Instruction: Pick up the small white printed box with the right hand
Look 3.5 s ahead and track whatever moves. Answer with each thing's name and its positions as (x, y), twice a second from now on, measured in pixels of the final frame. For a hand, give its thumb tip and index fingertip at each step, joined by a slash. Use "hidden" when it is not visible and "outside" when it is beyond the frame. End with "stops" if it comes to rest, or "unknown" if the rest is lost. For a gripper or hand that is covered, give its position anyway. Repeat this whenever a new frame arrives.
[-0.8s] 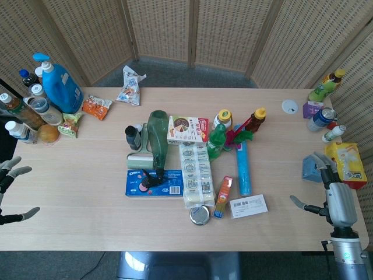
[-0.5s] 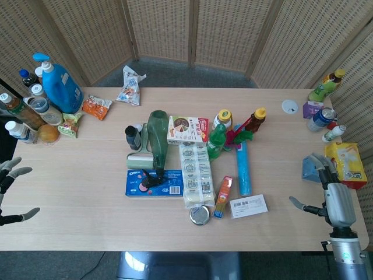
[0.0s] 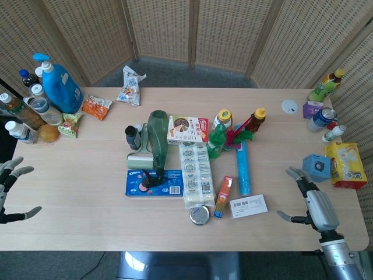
small white printed box: (248, 206) (248, 206) (248, 206) (248, 206) (248, 206) (248, 206) (251, 207) (259, 202)
right robot hand: (277, 212)/(286, 170) (263, 226)/(260, 186) (256, 226)/(250, 187) (253, 225)/(246, 187) (254, 224)/(247, 187) (253, 220)/(247, 185) (254, 218)/(254, 194) (262, 212)/(263, 190)

